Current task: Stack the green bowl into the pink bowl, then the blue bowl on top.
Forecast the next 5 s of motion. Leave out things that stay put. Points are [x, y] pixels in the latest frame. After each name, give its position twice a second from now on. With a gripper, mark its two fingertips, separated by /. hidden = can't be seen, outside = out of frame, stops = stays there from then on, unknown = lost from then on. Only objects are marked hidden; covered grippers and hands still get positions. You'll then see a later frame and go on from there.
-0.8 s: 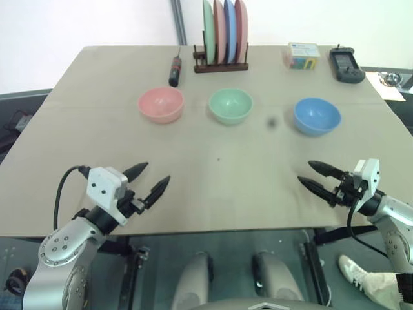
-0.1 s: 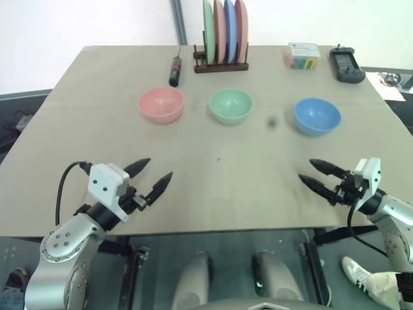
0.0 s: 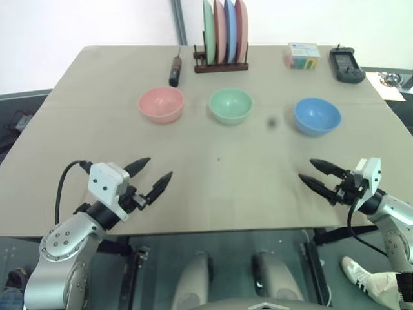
pink bowl: [161, 105] [164, 104] [166, 103] [165, 102] [166, 102] [201, 123] [225, 142] [222, 155] [223, 155] [220, 156] [219, 156]
left gripper: [150, 158]/[172, 171] [150, 134]/[171, 151] [149, 110]/[170, 131] [168, 110]/[182, 129] [177, 118]/[182, 125] [203, 142]/[206, 148] [221, 162]/[223, 169] [222, 162]/[219, 177] [214, 143]/[216, 172] [163, 114]/[184, 137] [121, 140]/[153, 153]
right gripper: [310, 160]/[299, 174] [297, 150]/[284, 169] [285, 139]/[269, 165] [284, 140]/[267, 166] [282, 146]/[275, 156] [281, 149]/[278, 153] [281, 151]/[279, 154] [282, 148]/[278, 154] [286, 141]/[272, 160] [280, 111]/[261, 133] [246, 99]/[234, 125]

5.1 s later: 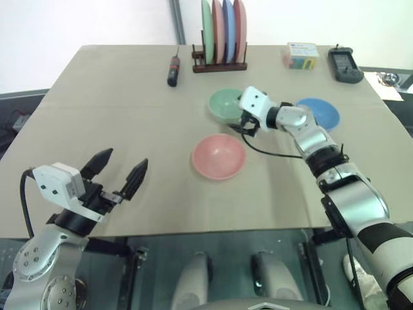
green bowl: [230, 106] [230, 106] [232, 101] [227, 110] [222, 147] [220, 154] stops
blue bowl: [316, 116] [316, 116] [316, 116] [316, 116] [316, 116] [316, 116] [316, 116] [277, 118] [238, 121] [212, 157] [216, 155]
left gripper: [113, 149]/[147, 159] [108, 158]/[144, 167] [115, 158]/[150, 170] [126, 152]/[157, 169] [132, 141]/[154, 163] [156, 127]/[174, 154] [177, 118]/[191, 147] [168, 122]/[182, 151] [158, 127]/[172, 154] [149, 130]/[164, 155] [141, 132]/[159, 156]
right gripper: [238, 98]/[228, 125] [232, 103]/[225, 124] [230, 109]/[225, 120] [223, 120]/[222, 132] [216, 138]/[225, 166] [274, 108]/[267, 131] [306, 116]/[295, 135] [270, 119]/[260, 138] [233, 121]/[226, 141] [217, 120]/[215, 145] [263, 121]/[257, 143]

